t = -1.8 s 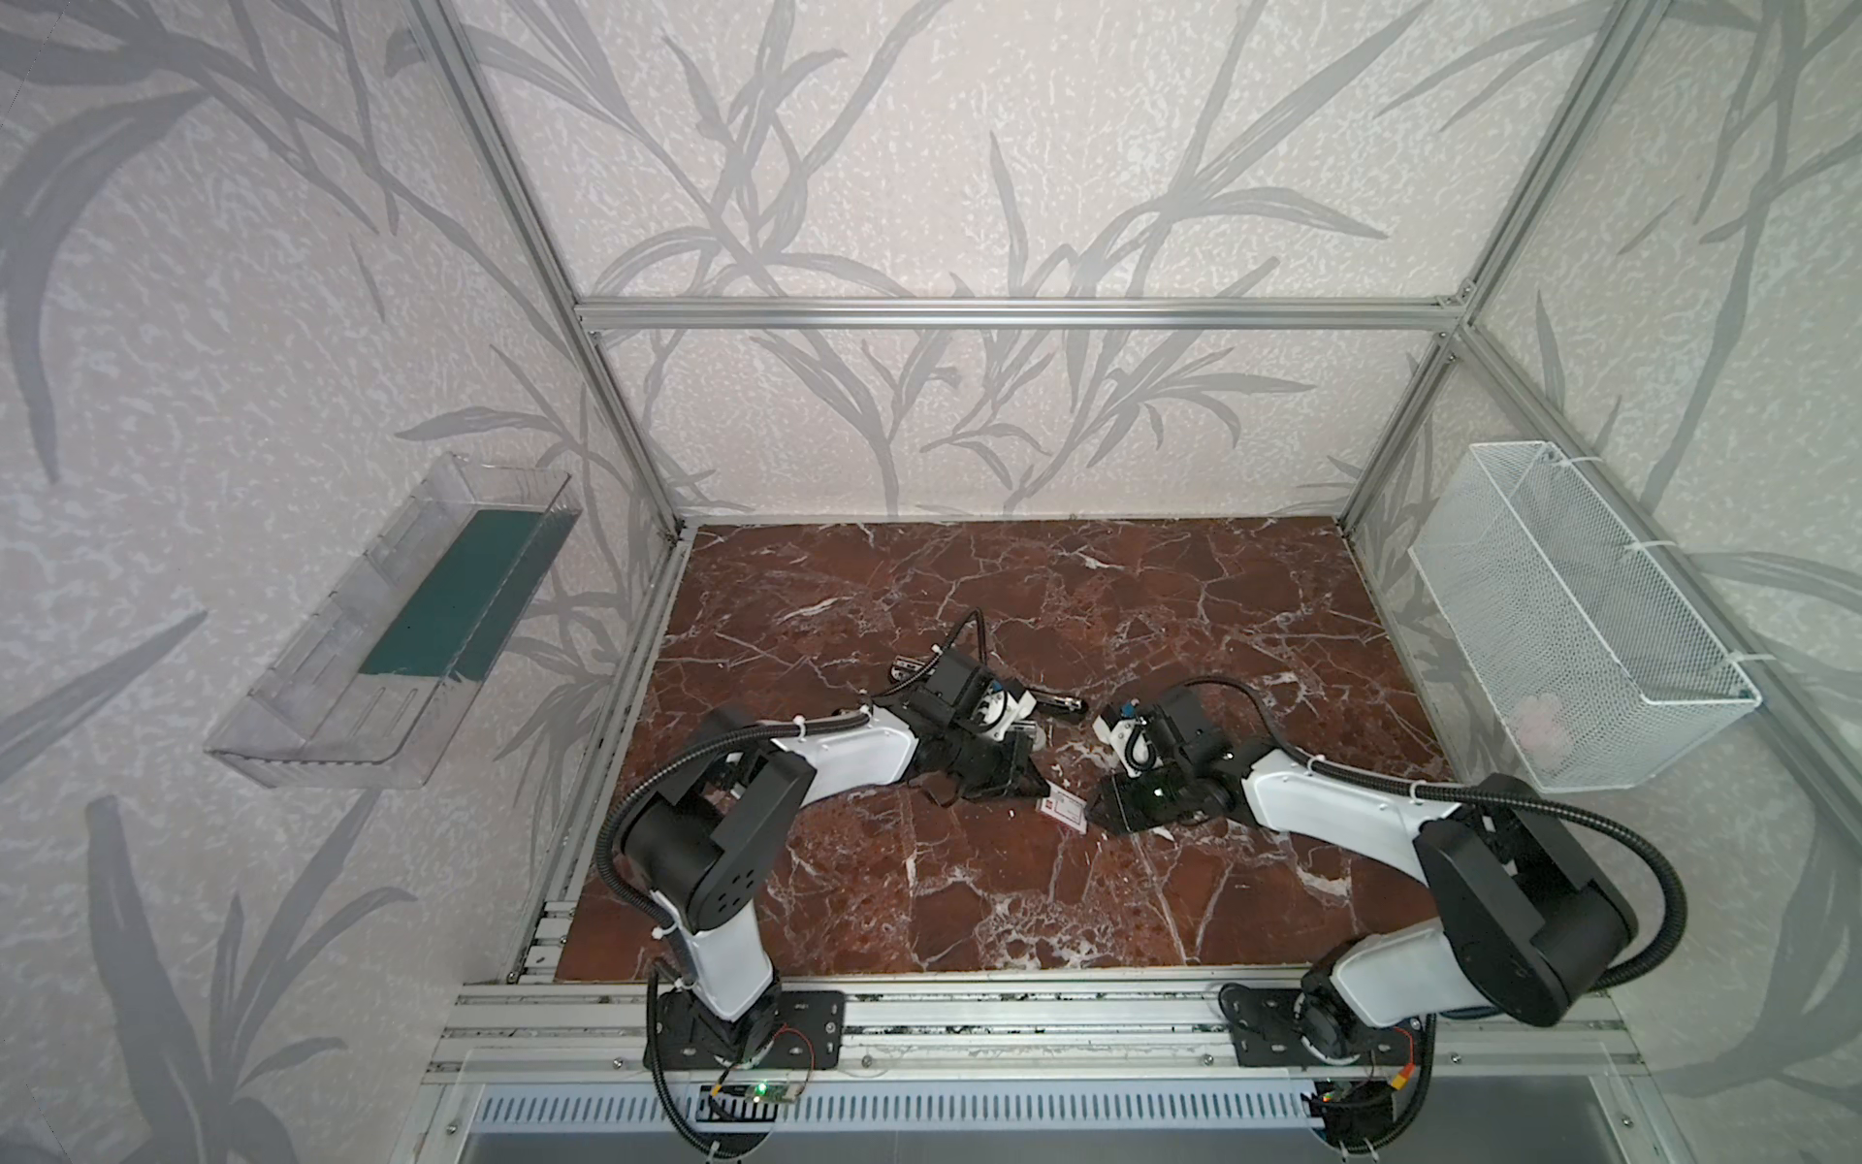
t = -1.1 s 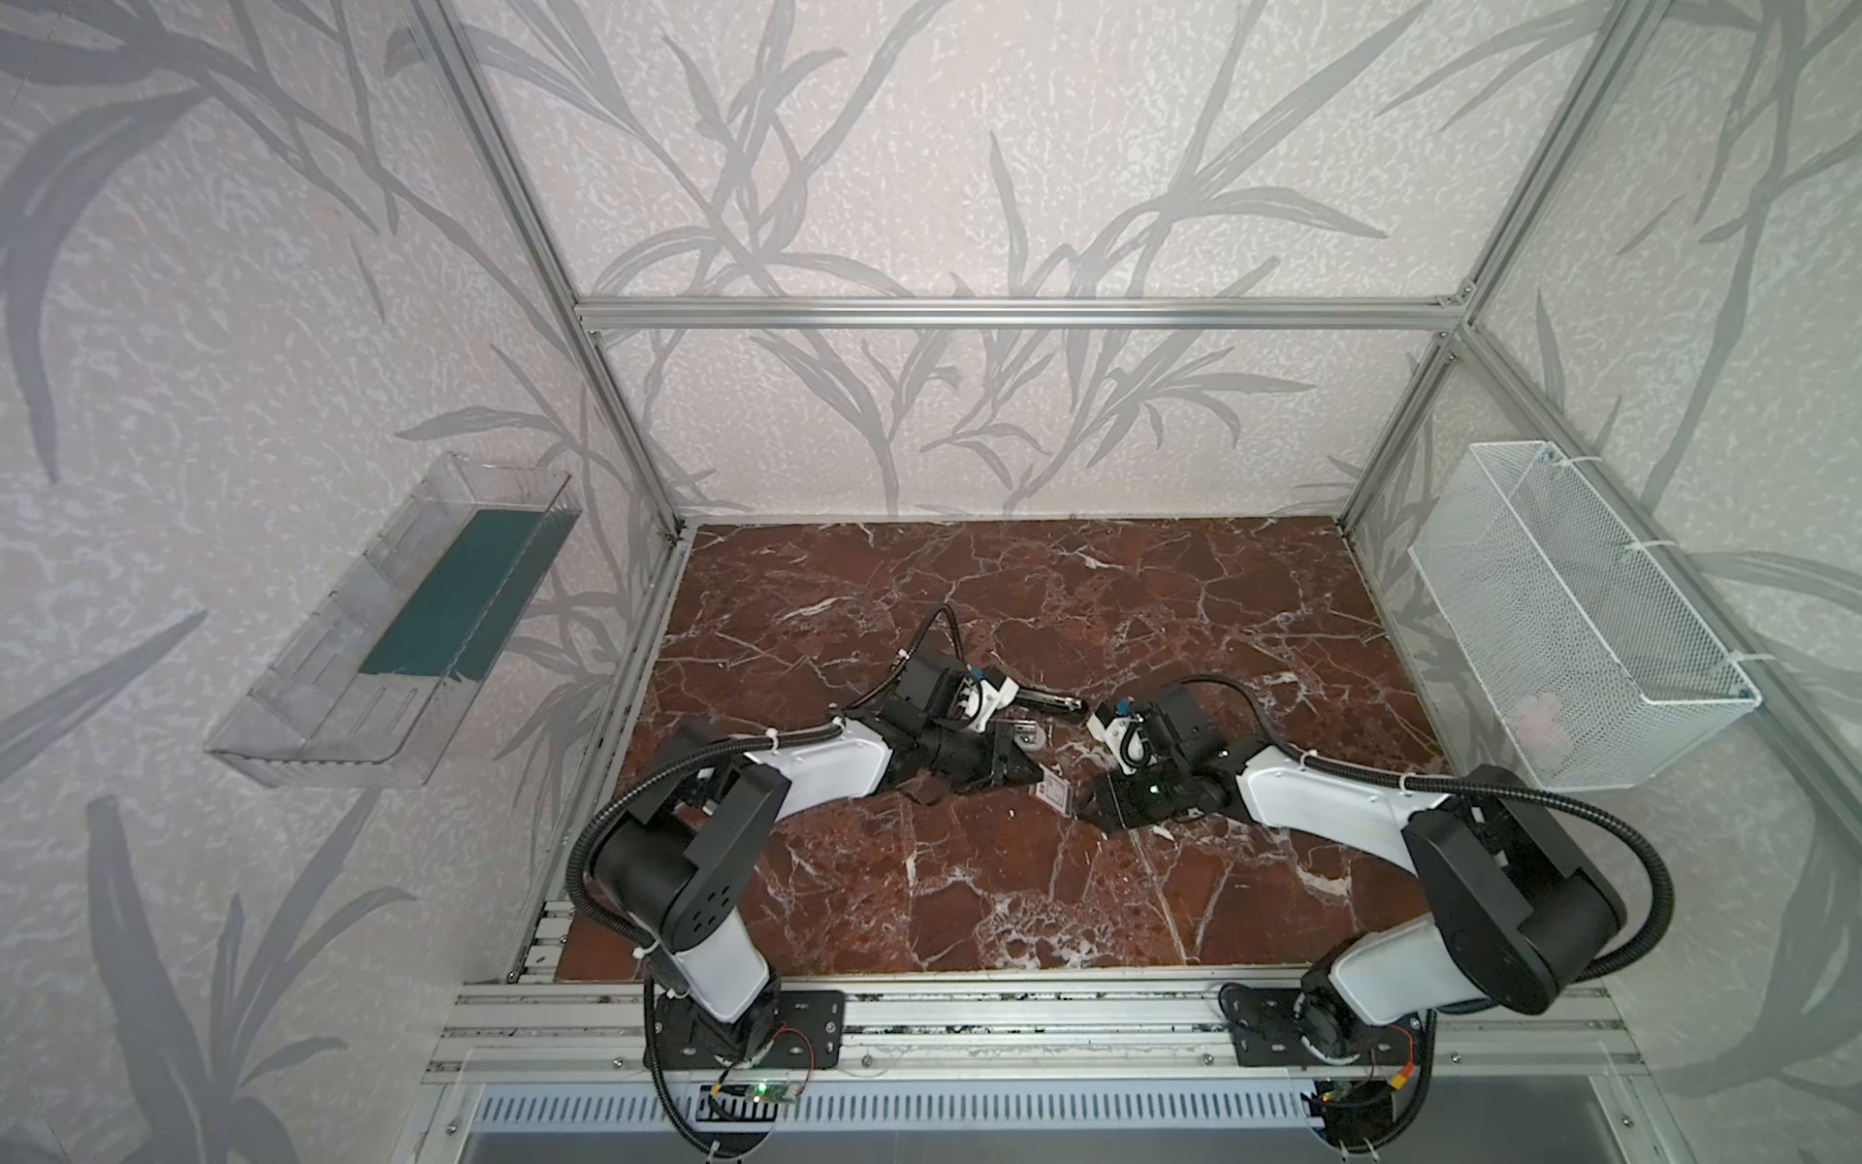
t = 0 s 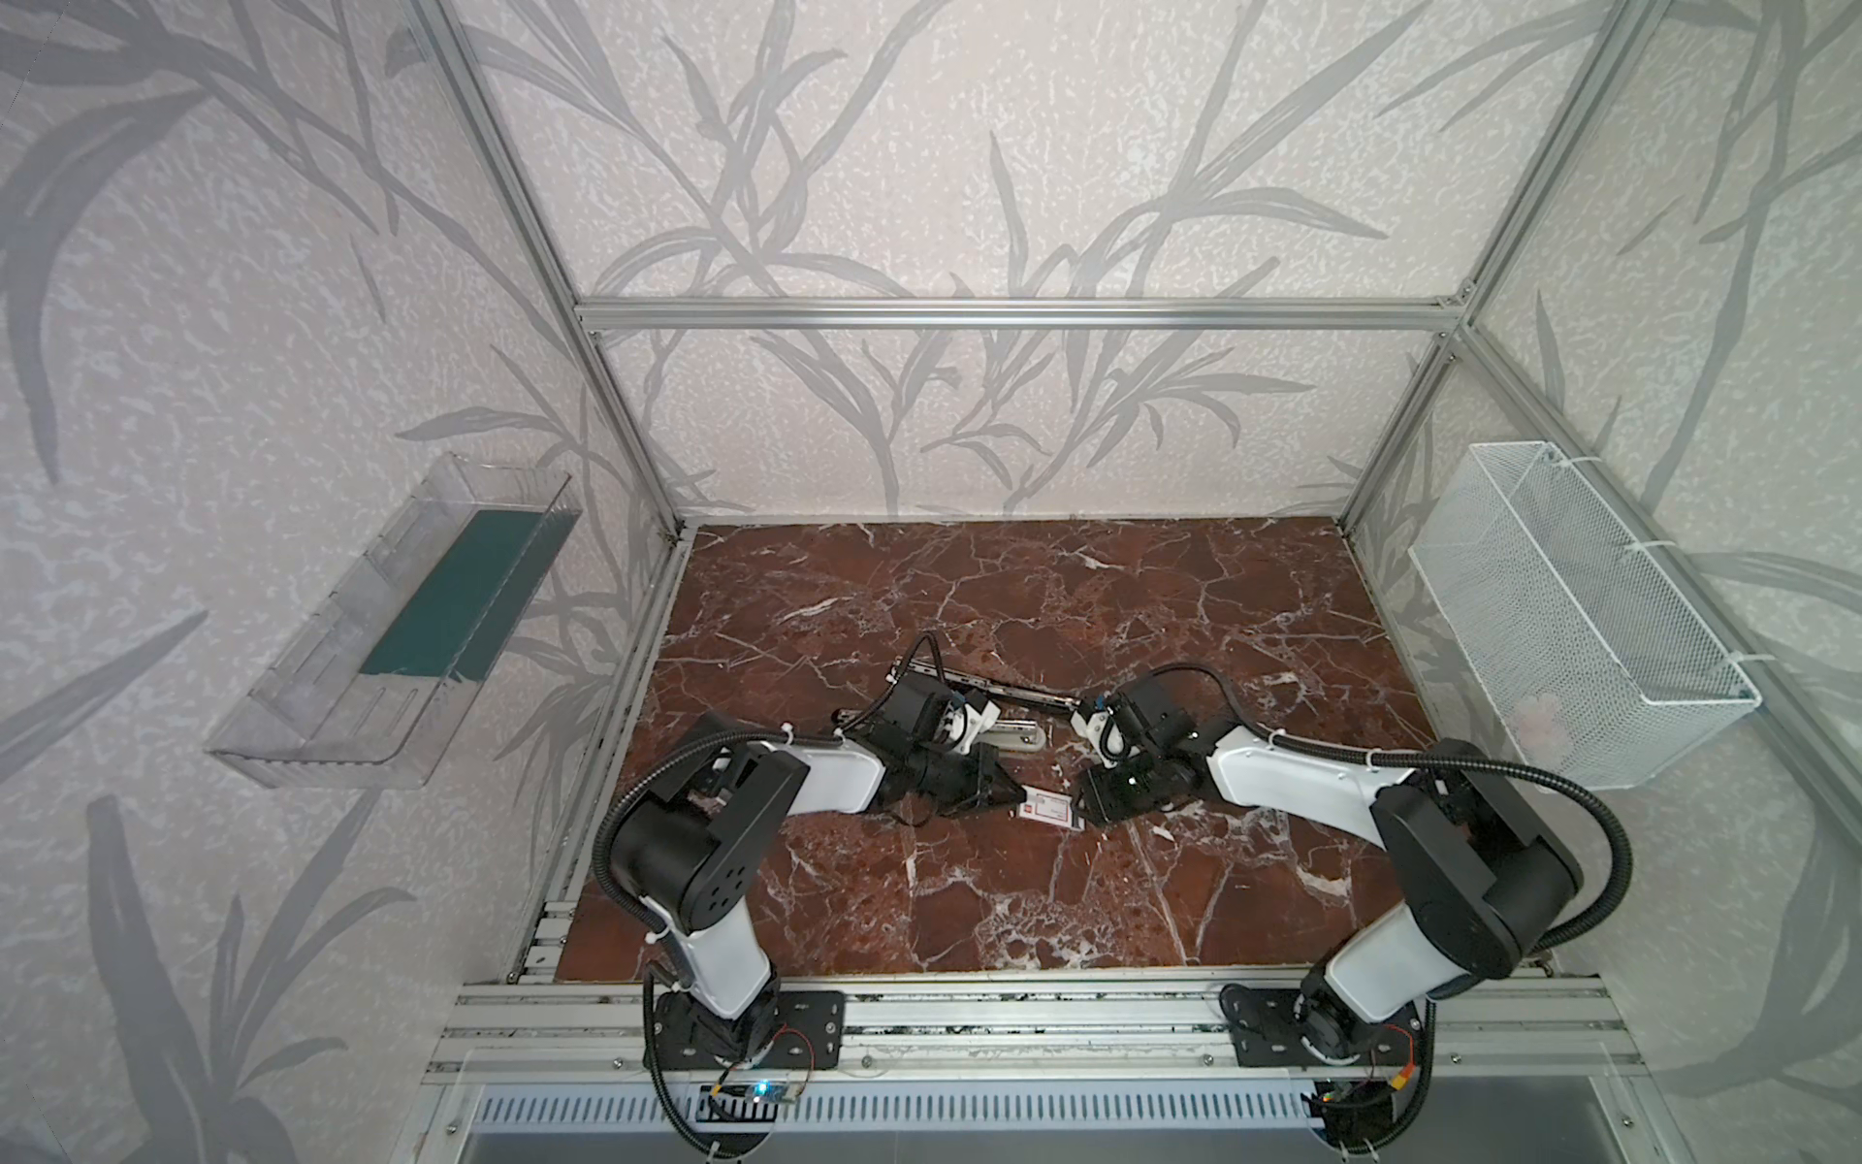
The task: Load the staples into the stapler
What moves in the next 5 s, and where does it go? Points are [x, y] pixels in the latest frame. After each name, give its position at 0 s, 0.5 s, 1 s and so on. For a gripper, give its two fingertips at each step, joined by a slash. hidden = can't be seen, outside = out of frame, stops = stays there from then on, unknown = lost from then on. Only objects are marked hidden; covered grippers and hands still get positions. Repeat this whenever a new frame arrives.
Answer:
red and white staple box: [1050, 806] [1054, 808] [1057, 810] [1065, 812] [1084, 813] [1104, 803] [1120, 789] stops
silver staple strip: hidden hidden [1090, 812] [1103, 814] [1118, 810] [1136, 800] [1155, 786] [1161, 786] hidden hidden hidden
left gripper: [1027, 800]/[1027, 792] [1027, 802]/[1027, 792] [1027, 804]/[1027, 792] [1030, 807]/[1030, 795] [1043, 811]/[1042, 797] [1041, 801]/[1038, 788] [1024, 780]/[1021, 765] [1015, 768]/[1012, 757] stops
right gripper: [1082, 815]/[1082, 803] [1089, 816]/[1089, 805] [1097, 818]/[1096, 807] [1111, 820]/[1109, 808] [1127, 816]/[1124, 804] [1143, 801]/[1140, 791] [1155, 783]/[1155, 774] stops

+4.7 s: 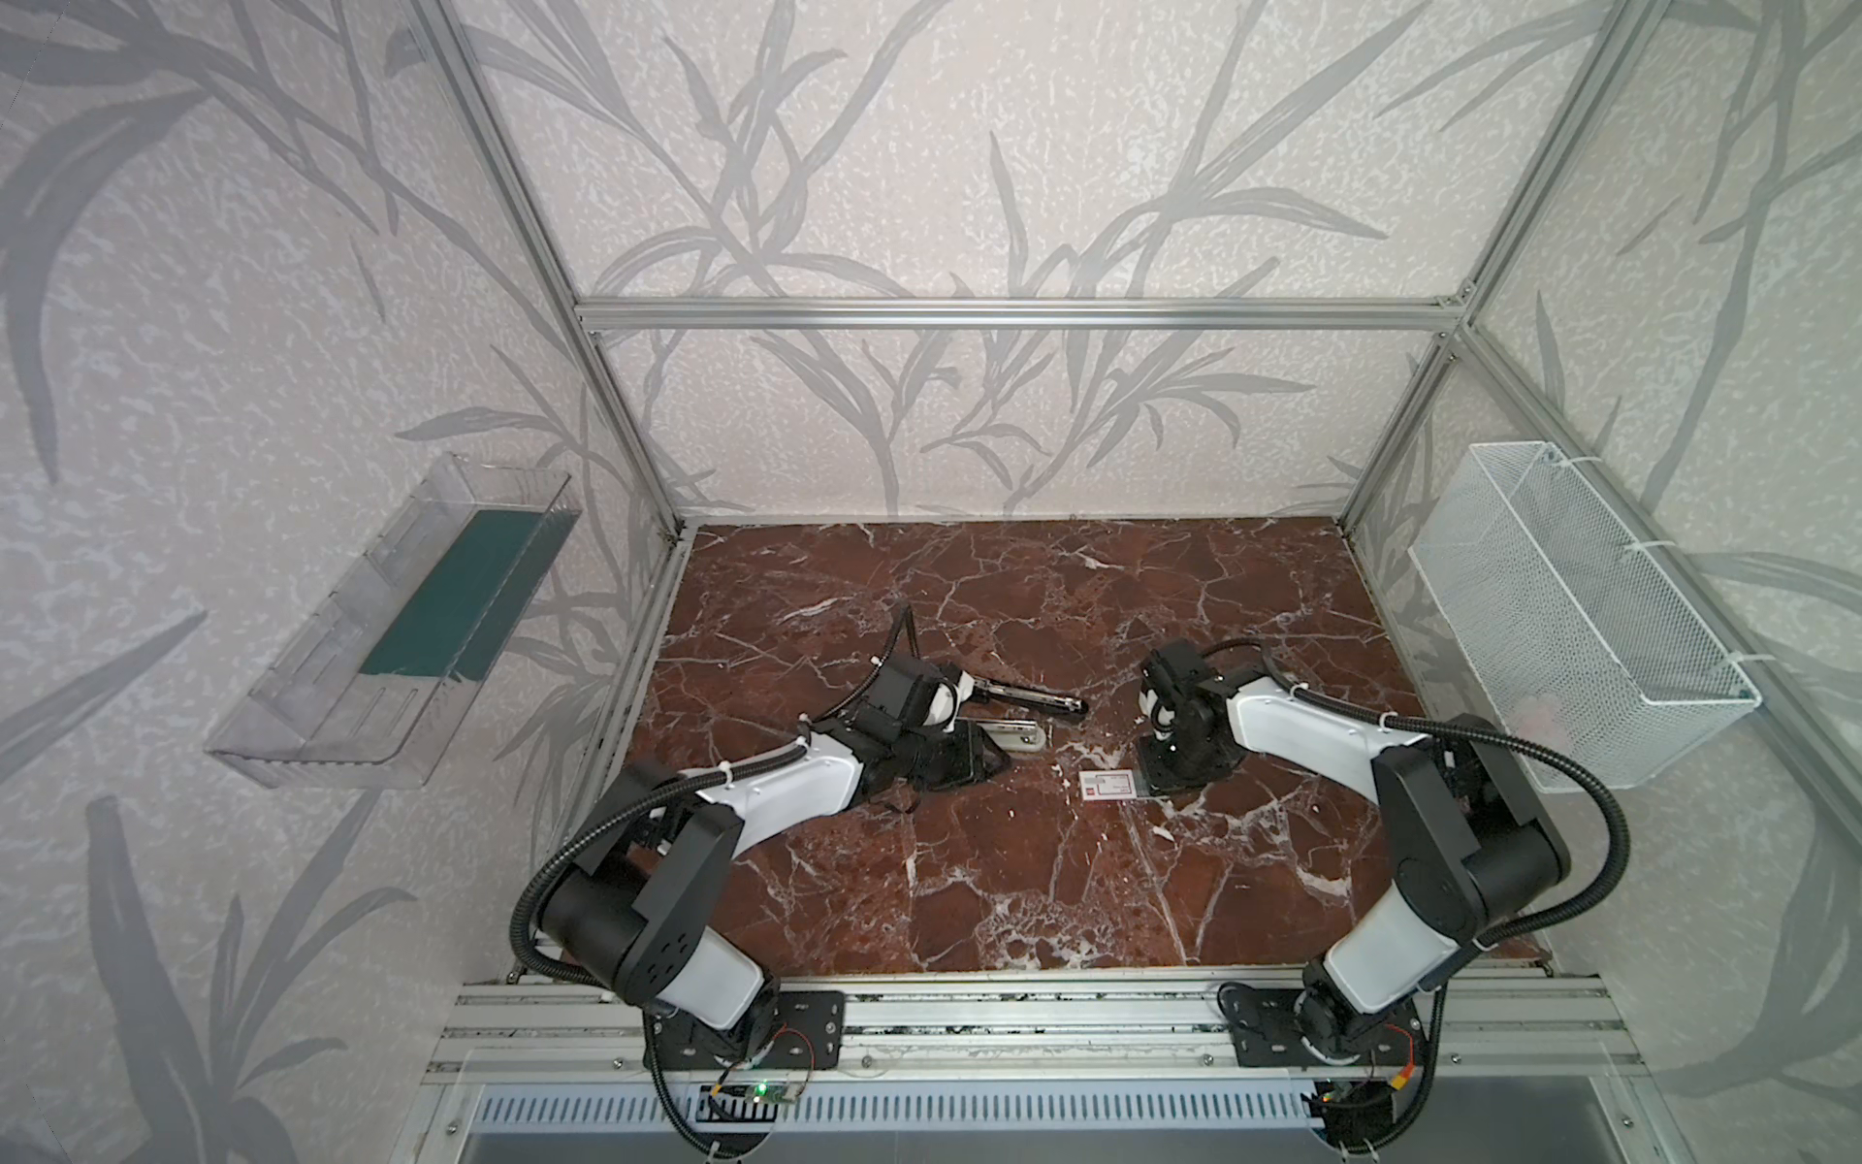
left gripper: [1010, 768]/[1007, 757] [980, 771]/[979, 757] [934, 775]/[934, 758] [909, 758]/[910, 742] [921, 718]/[923, 703] [941, 695]/[941, 680] [934, 707]/[934, 690] [946, 713]/[946, 695] [995, 730]/[995, 713] [1010, 739]/[1010, 723] [1024, 748]/[1024, 733]
right gripper: [1152, 794]/[1152, 780] [1132, 770]/[1129, 757] [1069, 734]/[1064, 723] [1002, 734]/[996, 722] [993, 766]/[987, 755] [984, 786]/[978, 775] [968, 787]/[962, 775] [1028, 767]/[1022, 756] [1122, 753]/[1117, 741] [1140, 772]/[1136, 759] [1158, 792]/[1155, 777]

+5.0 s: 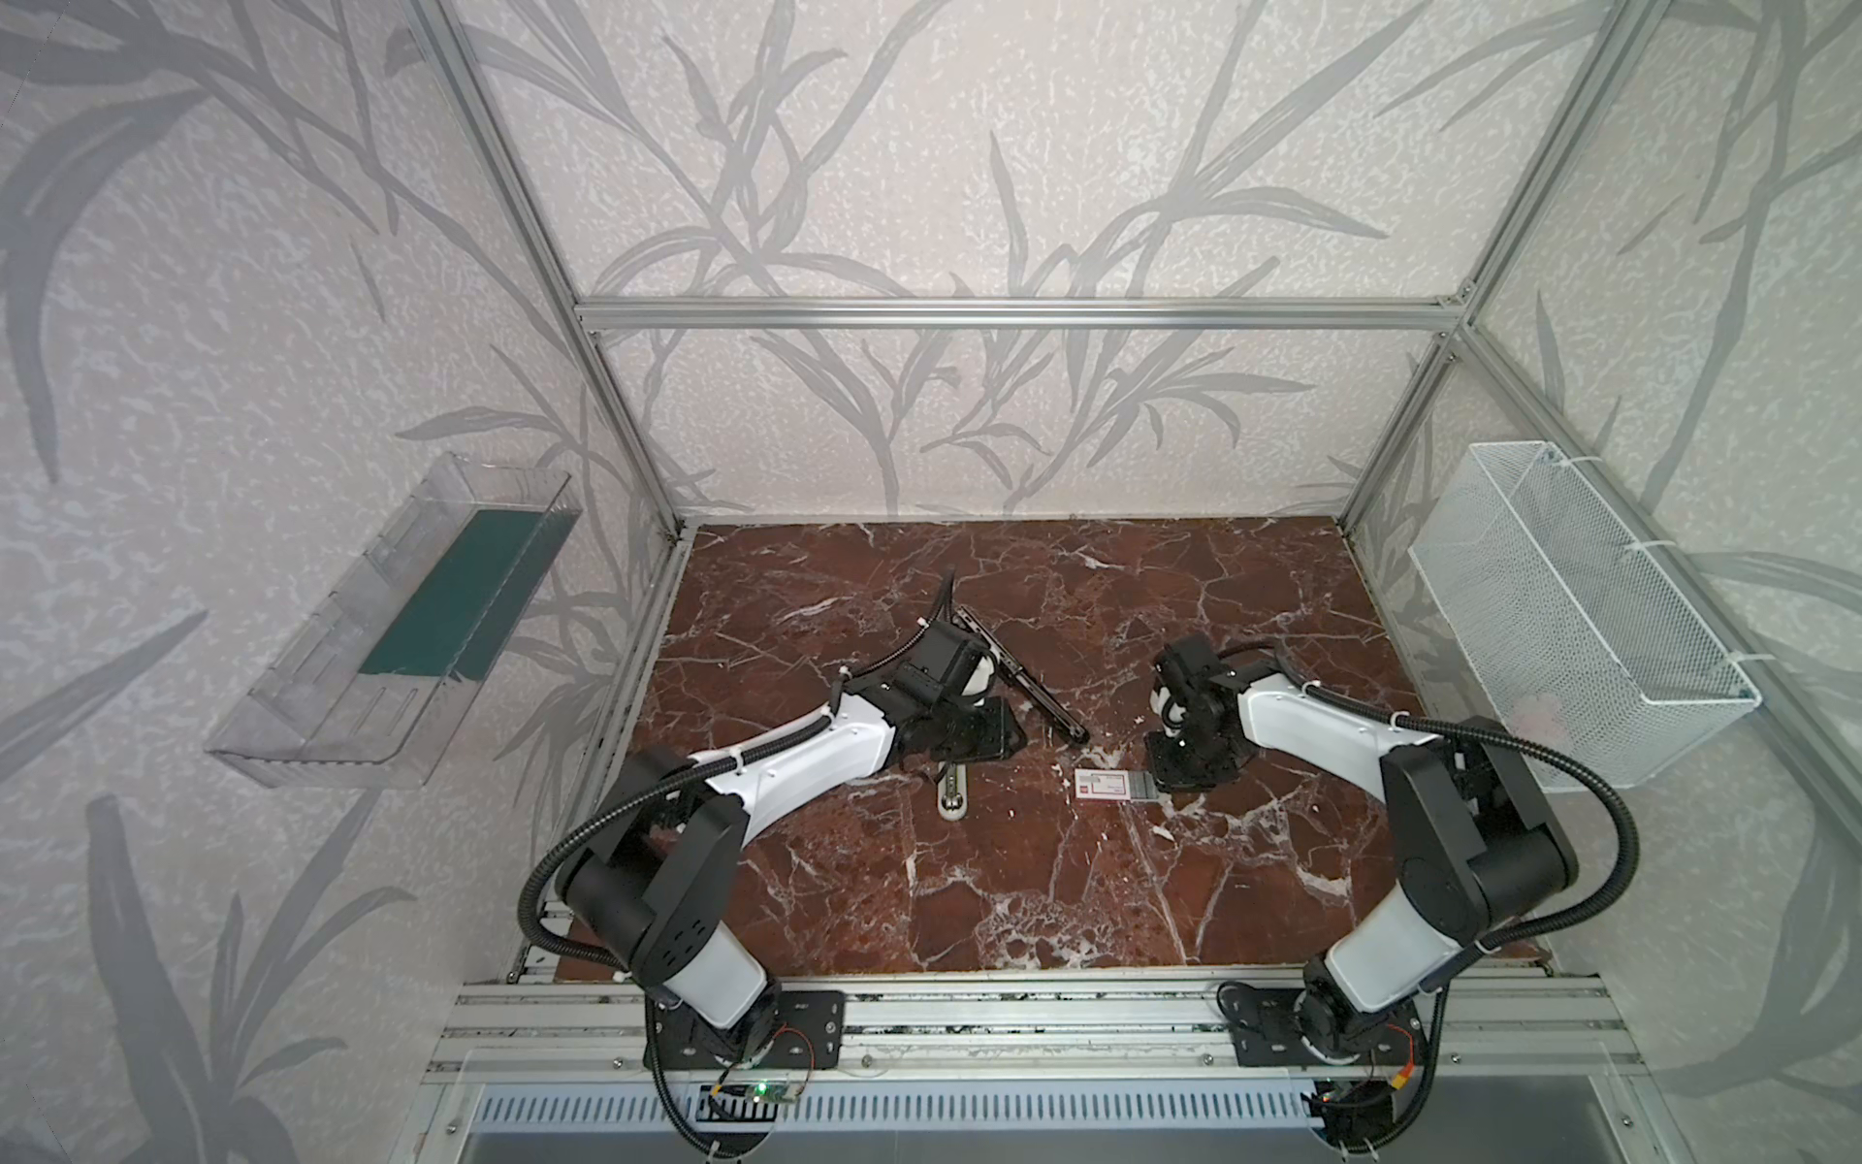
silver staple strip: hidden hidden hidden hidden hidden [1117, 719] [1072, 675] [1024, 653] [1011, 662] stops
left gripper: [1024, 748]/[1024, 733] [1023, 749]/[1023, 735] [1022, 750]/[1022, 736] [1015, 737]/[1015, 723] [1006, 715]/[1004, 701] [996, 693]/[993, 678] [994, 658]/[986, 643] [1002, 642]/[990, 628] [1006, 648]/[994, 633] [1004, 661]/[997, 646] [1004, 666]/[1003, 656]
right gripper: [1158, 792]/[1155, 777] [1157, 792]/[1155, 778] [1156, 792]/[1155, 779] [1148, 779]/[1148, 768] [1136, 757]/[1136, 747] [1125, 736]/[1125, 727] [1076, 682]/[1076, 673] [1030, 656]/[1030, 647] [1017, 665]/[1017, 656] [1013, 673]/[1013, 665] [1012, 680]/[1012, 666]

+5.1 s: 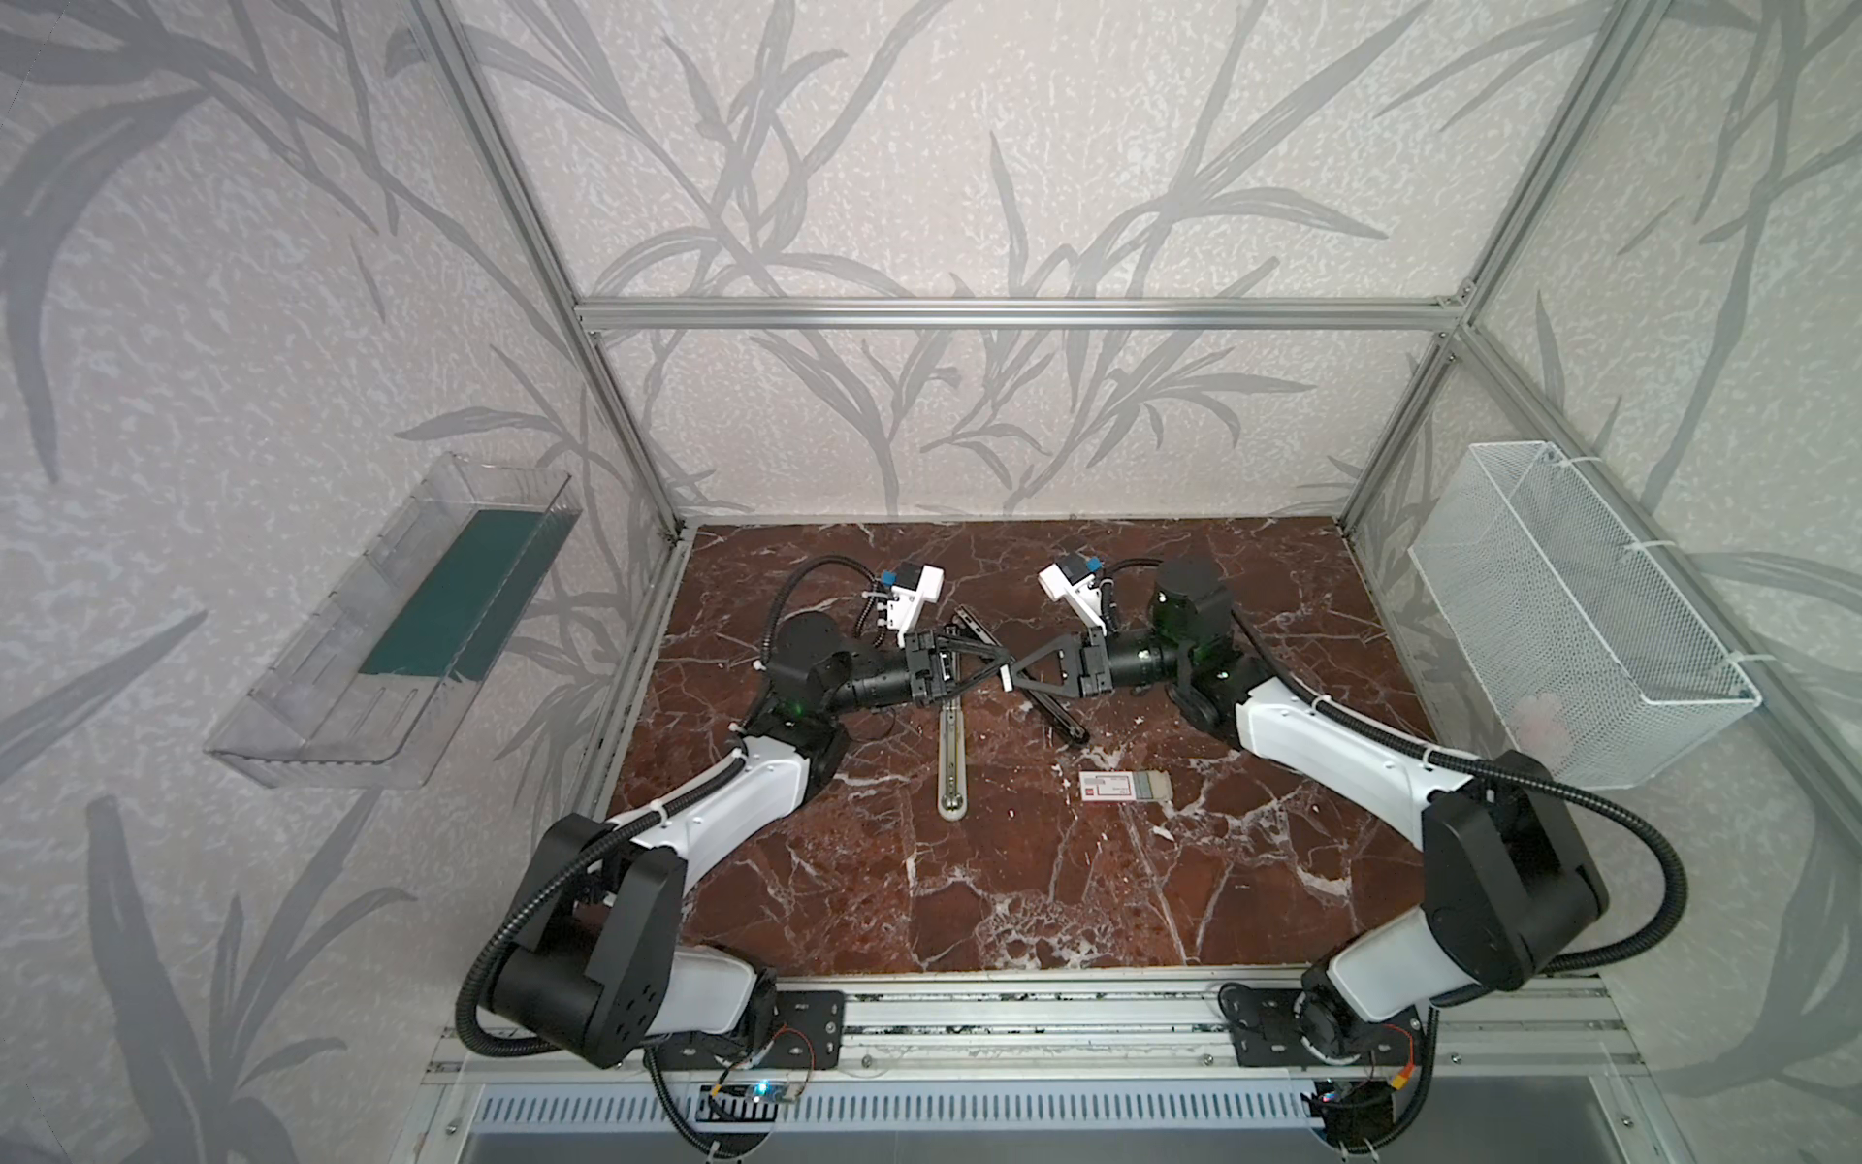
left gripper: [1004, 666]/[1004, 658] [1004, 668]/[1004, 659] [986, 675]/[986, 666] [966, 695]/[966, 687] [963, 716]/[966, 709] [953, 725]/[959, 719] stops
right gripper: [1012, 681]/[1012, 666] [1032, 665]/[1032, 650] [1060, 671]/[1060, 658] [1087, 700]/[1087, 688] stops

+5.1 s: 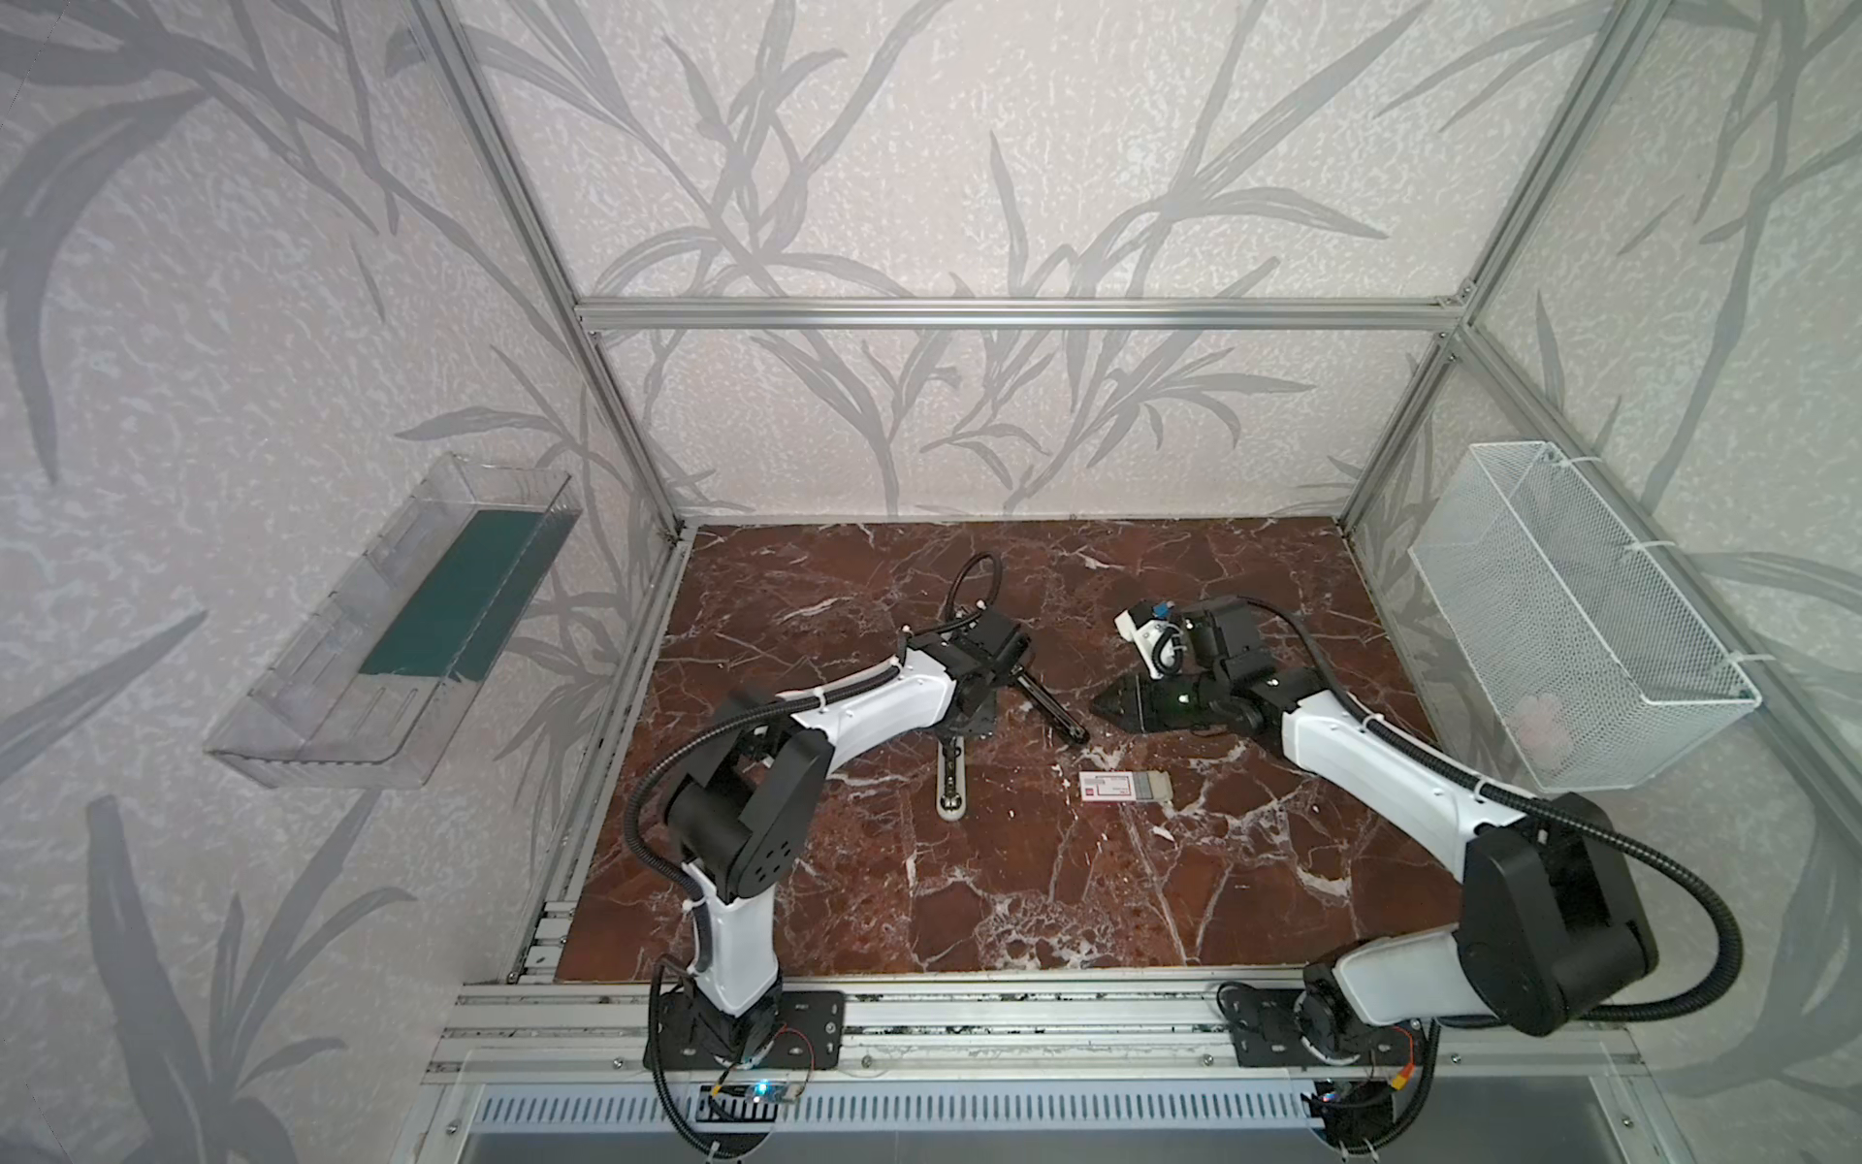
left gripper: [951, 733]/[966, 727] [916, 774]/[928, 768] [871, 797]/[879, 785] [875, 795]/[884, 783] [876, 799]/[884, 787] [876, 800]/[884, 789] [876, 800]/[884, 789] [878, 798]/[887, 786] [881, 782]/[888, 769] [884, 762]/[889, 749] [887, 743]/[890, 729]
right gripper: [1088, 707]/[1088, 695] [989, 690]/[986, 678] [951, 700]/[945, 691] [949, 708]/[943, 700] [944, 717]/[938, 708] [943, 726]/[937, 717] [947, 746]/[941, 737] [953, 753]/[947, 744] [953, 767]/[947, 757] [951, 783]/[945, 773] [949, 800]/[943, 788]

